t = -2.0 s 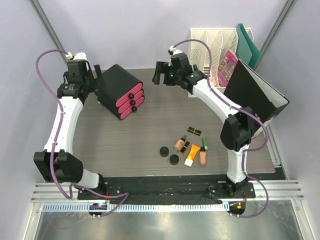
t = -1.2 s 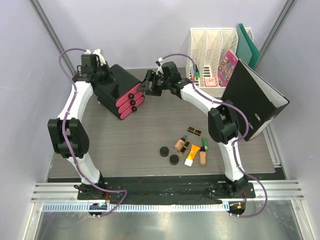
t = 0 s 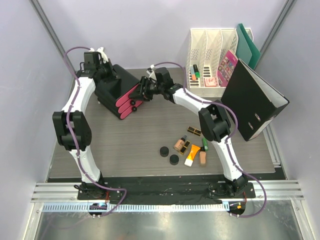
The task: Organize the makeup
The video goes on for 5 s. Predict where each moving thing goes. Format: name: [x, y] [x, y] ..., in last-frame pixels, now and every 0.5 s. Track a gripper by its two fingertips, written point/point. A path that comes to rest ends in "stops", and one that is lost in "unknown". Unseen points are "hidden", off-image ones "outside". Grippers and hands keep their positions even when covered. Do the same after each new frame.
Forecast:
pink drawer with black knob: [122, 89] [122, 89] [126, 93] [131, 98] [135, 101] stops
round foundation bottle: [180, 143] [180, 143] [180, 143] [180, 143] [180, 143] [180, 143] [180, 143] [180, 143] [180, 143] [176, 133] [171, 117]
robot's right gripper: [129, 97]/[133, 100] [129, 98]/[132, 100] [134, 102]/[137, 104] [142, 110]/[146, 111] [145, 113]/[155, 115] [165, 117]/[177, 116] [175, 133]/[188, 133] [178, 139]/[190, 141] [178, 138]/[187, 140] [177, 131]/[180, 132] [171, 114]/[174, 115]

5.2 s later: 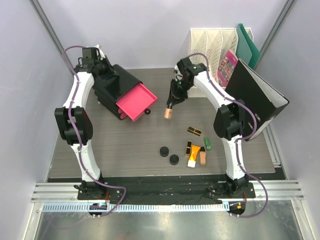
round foundation bottle: [169, 111] [156, 98] [141, 96] [137, 106] [140, 109] [143, 110] stops
robot's right gripper: [168, 104]/[171, 105] [157, 88]/[159, 89] [140, 92]/[143, 93] [137, 100]/[139, 101] [137, 101]/[144, 104] [139, 98]/[148, 101] [151, 91]/[162, 94] [183, 128]/[196, 130] [196, 147]/[208, 148] [199, 159]/[210, 160] [199, 158]/[205, 159]

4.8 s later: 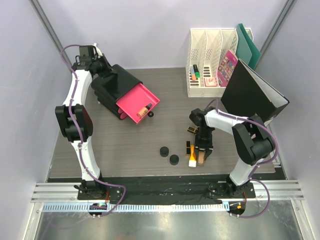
rectangular foundation bottle: [201, 155] [201, 145] [176, 101] [151, 97] [140, 98] [138, 101] stops
orange tube with white cap: [193, 156] [193, 156] [194, 156] [194, 156] [194, 156] [194, 156] [194, 156] [194, 156] [194, 156] [194, 156] [185, 130]
robot's right gripper: [199, 158]/[205, 159] [198, 147]/[204, 147] [172, 97]/[178, 97] [146, 95]/[151, 96] [136, 100]/[140, 101] [130, 99]/[142, 101] [145, 92]/[158, 93] [184, 144]/[199, 144] [191, 161]/[204, 161] [194, 160]/[196, 160] [186, 138]/[188, 138]

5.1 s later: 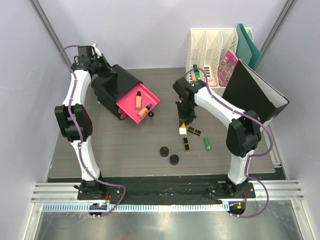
black drawer organizer: [118, 91] [118, 91] [118, 91] [118, 91] [118, 91] [118, 91] [118, 91] [118, 91] [115, 90] [112, 88] [111, 87]
pink drawer with black knob: [138, 103] [138, 103] [138, 103] [138, 103] [138, 103] [138, 103] [138, 103] [138, 103] [134, 100] [130, 99] [129, 98]
pink drawer with black knob: [124, 95] [124, 95] [124, 95] [124, 95] [124, 95] [124, 95] [124, 95] [124, 95] [121, 93] [117, 91] [116, 90]
round foundation bottle: [145, 110] [145, 110] [145, 110] [145, 110] [145, 110] [145, 110] [145, 110] [145, 110] [141, 108] [137, 107] [134, 106]
rectangular foundation bottle: [138, 101] [138, 101] [138, 101] [139, 101] [141, 101] [141, 101] [141, 101] [141, 101] [137, 98] [133, 97] [131, 96]
orange tube with white cap: [183, 124] [159, 95] [138, 93] [132, 98] [133, 104] [133, 104] [133, 104] [133, 104] [130, 102] [126, 100] [124, 100]
robot's right gripper: [181, 127]/[184, 127] [156, 95]/[158, 95] [134, 98]/[136, 98] [128, 101]/[133, 102] [126, 95]/[137, 98] [160, 88]/[160, 88] [163, 112]/[163, 112] [154, 115]/[154, 115] [149, 109]/[149, 109] [143, 106]/[143, 106] [142, 100]/[146, 108]

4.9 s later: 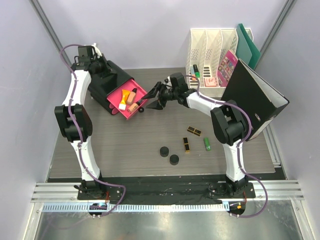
pink drawer with black knob: [129, 98] [129, 98] [129, 98] [129, 98] [129, 98] [129, 98] [125, 95] [120, 90] [117, 86] [114, 83] [114, 83]
round foundation bottle: [134, 106] [134, 106] [134, 106] [134, 106] [134, 106] [134, 106] [130, 99] [124, 92] [119, 89] hidden hidden
rectangular foundation bottle: [131, 96] [131, 96] [131, 96] [131, 96] [131, 96] [131, 96] [127, 91] [122, 87] hidden hidden hidden
orange tube with white cap: [124, 100] [124, 100] [124, 100] [124, 100] [124, 100] [124, 100] [119, 94] [114, 89] hidden hidden hidden
robot's right gripper: [142, 100]/[146, 107] [144, 103]/[149, 111] [145, 105]/[149, 113] [139, 110]/[141, 117] [138, 111]/[139, 114] [138, 111]/[139, 115] [134, 104]/[136, 107] [128, 97]/[130, 100] [123, 93]/[125, 96] [122, 84]/[125, 90] [127, 89]/[131, 95]

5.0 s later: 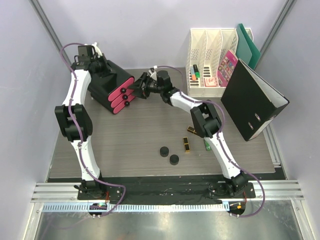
pink drawer with black knob: [116, 90] [116, 90] [116, 90] [116, 90] [116, 90] [120, 94] [126, 99] [131, 103] stops
robot's right gripper: [127, 89]/[131, 95] [128, 90]/[131, 95] [126, 97]/[129, 101] [123, 97]/[126, 101] [123, 97]/[125, 100] [128, 101]/[130, 104] [137, 108]/[139, 111] [142, 114]/[149, 120] [160, 112]/[170, 115] [188, 131]/[200, 129] [191, 132]/[197, 130]

